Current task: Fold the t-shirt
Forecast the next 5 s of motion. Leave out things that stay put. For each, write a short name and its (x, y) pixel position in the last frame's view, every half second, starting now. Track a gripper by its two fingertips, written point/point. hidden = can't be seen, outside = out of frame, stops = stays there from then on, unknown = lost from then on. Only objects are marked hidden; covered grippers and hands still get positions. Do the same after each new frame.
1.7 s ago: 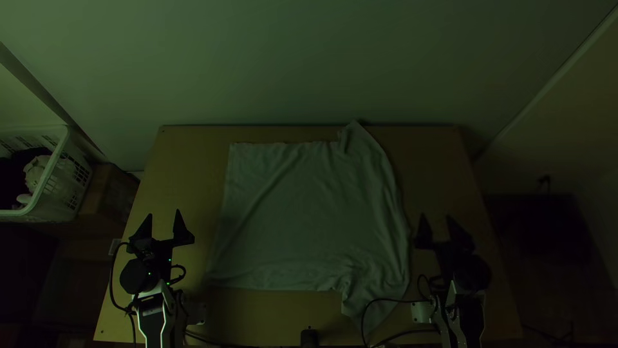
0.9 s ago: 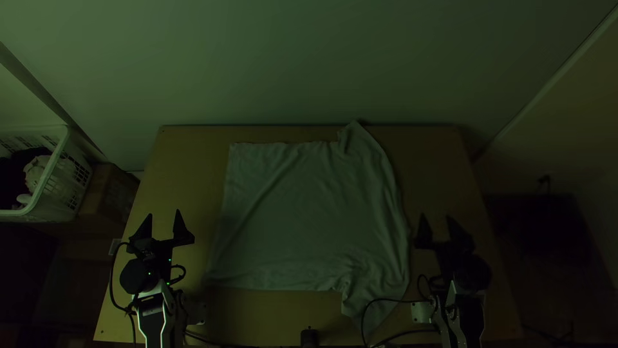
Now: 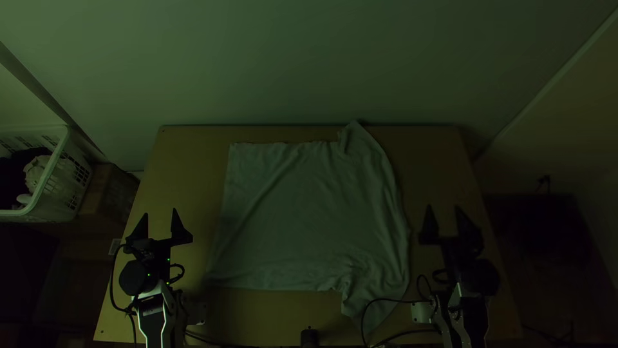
robot's left gripper: (146, 213)/(178, 208) (138, 187)/(170, 183) (160, 154)/(191, 152) (185, 137)/(212, 136) (197, 135)/(221, 132) (210, 138)/(233, 136) (217, 144)/(239, 143) (220, 147)/(242, 148) (222, 144)/(245, 145) stops
robot's right gripper: (427, 204)/(456, 204) (431, 172)/(461, 173) (418, 146)/(447, 147) (404, 125)/(430, 131) (389, 123)/(413, 128) (381, 122)/(403, 129) (377, 123)/(398, 130) (374, 125)/(395, 132) (371, 131)/(392, 138) (368, 133)/(389, 139) (365, 137)/(385, 142)

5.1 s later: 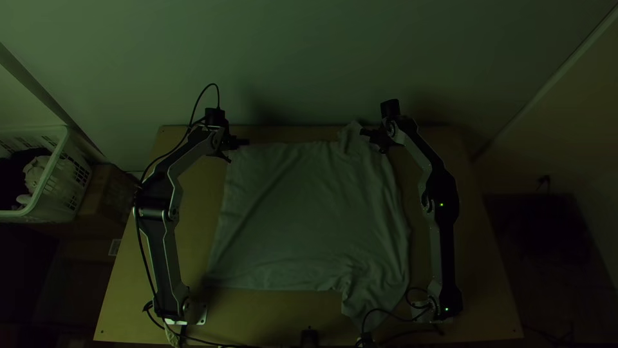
light grey t-shirt: (315, 218) (315, 217) (315, 217) (315, 217) (315, 219) (315, 225) (315, 228) stops
robot's left gripper: (221, 143)/(243, 143) (225, 139)/(225, 139) (221, 138)/(221, 138) (220, 140)/(220, 140) (216, 148)/(220, 147) (214, 157)/(214, 157) (212, 171)/(212, 171) (212, 183)/(216, 183) (206, 188)/(230, 186) (197, 190)/(223, 190) (191, 207)/(218, 210)
robot's right gripper: (365, 137)/(385, 142) (374, 138)/(394, 144) (378, 137)/(399, 143) (380, 135)/(402, 140) (384, 144)/(407, 148) (383, 157)/(407, 160) (385, 178)/(411, 180) (386, 195)/(411, 198) (387, 199)/(412, 202) (396, 199)/(423, 202) (404, 219)/(433, 224)

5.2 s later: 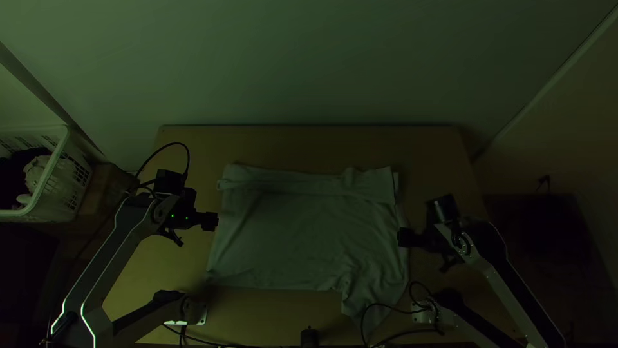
light grey t-shirt: (315, 233) (315, 233) (315, 233) (315, 233) (315, 233) (315, 233) (315, 233) (314, 231) (313, 225) (311, 216) (311, 208)
robot's left gripper: (188, 220)/(216, 223) (185, 253)/(212, 261) (189, 262)/(213, 277) (195, 268)/(214, 287) (202, 264)/(219, 284) (201, 264)/(219, 284) (199, 262)/(218, 281) (208, 271)/(208, 271) (202, 252)/(202, 252) (203, 226)/(203, 226) (210, 198)/(210, 198)
robot's right gripper: (398, 238)/(426, 242) (389, 258)/(417, 262) (387, 265)/(416, 268) (387, 267)/(416, 270) (386, 278)/(415, 281) (385, 288)/(414, 289) (382, 294)/(409, 291) (381, 287)/(409, 284) (390, 269)/(418, 268) (389, 241)/(417, 242) (388, 218)/(416, 220)

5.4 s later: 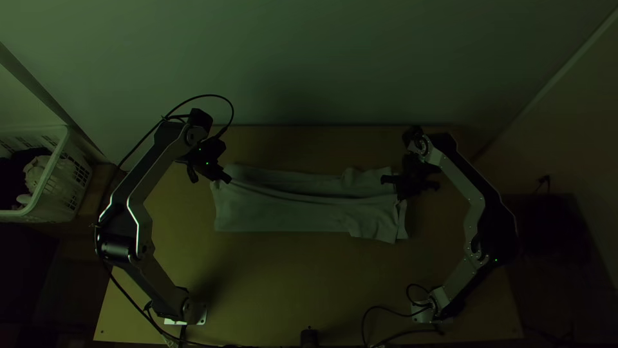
light grey t-shirt: (311, 202) (312, 199) (314, 195) (314, 195) (314, 195) (314, 195) (315, 195) (318, 195) (290, 196) (251, 192) (262, 190)
robot's left gripper: (216, 179)/(216, 179) (222, 165)/(222, 165) (217, 161)/(238, 169) (213, 164)/(233, 166) (207, 182)/(225, 180) (214, 188)/(230, 184) (237, 186)/(253, 184) (253, 188)/(271, 188) (221, 195)/(240, 189) (184, 176)/(209, 172) (204, 160)/(232, 165)
robot's right gripper: (385, 198)/(411, 201) (383, 180)/(407, 184) (381, 173)/(405, 175) (394, 169)/(420, 170) (414, 138)/(442, 145) (431, 116)/(457, 129) (436, 116)/(463, 129) (435, 123)/(461, 137) (429, 134)/(454, 147) (426, 140)/(452, 153) (432, 146)/(457, 160)

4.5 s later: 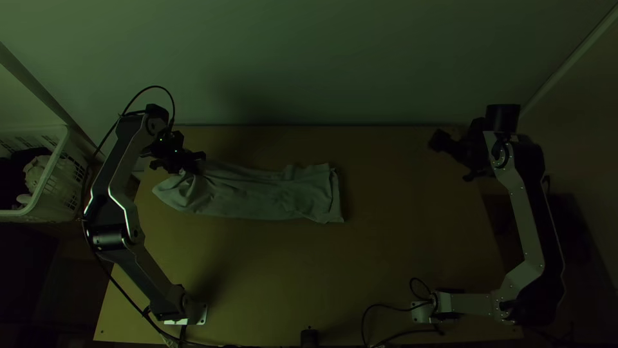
light grey t-shirt: (251, 192) (262, 190) (281, 191) (298, 193) (308, 191) (315, 189) stops
robot's left gripper: (184, 176)/(209, 172) (204, 160)/(232, 165) (240, 158)/(268, 165) (285, 170)/(310, 178) (322, 167)/(345, 173) (291, 170)/(314, 178) (259, 161)/(284, 168) (208, 137)/(236, 140) (138, 127)/(173, 123) (109, 155)/(146, 148) (132, 195)/(166, 189)
robot's right gripper: (426, 140)/(452, 153) (432, 146)/(457, 160) (436, 154)/(461, 168) (440, 169)/(465, 183) (436, 186)/(461, 201) (417, 176)/(442, 187) (385, 164)/(411, 169) (390, 134)/(420, 133) (463, 108)/(504, 110) (467, 146)/(508, 147) (454, 184)/(492, 184)

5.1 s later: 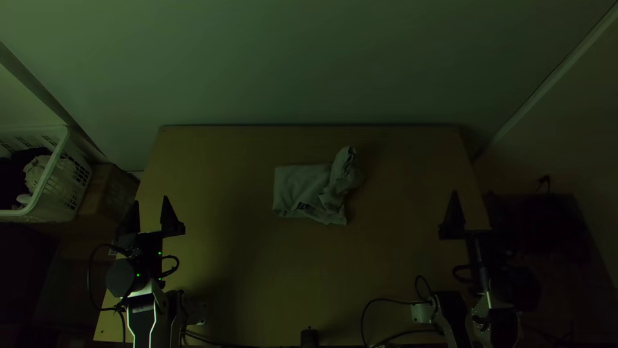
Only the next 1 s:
robot's left gripper: (136, 199)/(169, 193) (156, 204)/(187, 202) (166, 209)/(196, 208)
robot's right gripper: (453, 188)/(490, 188) (432, 200)/(465, 200) (421, 209)/(449, 210)

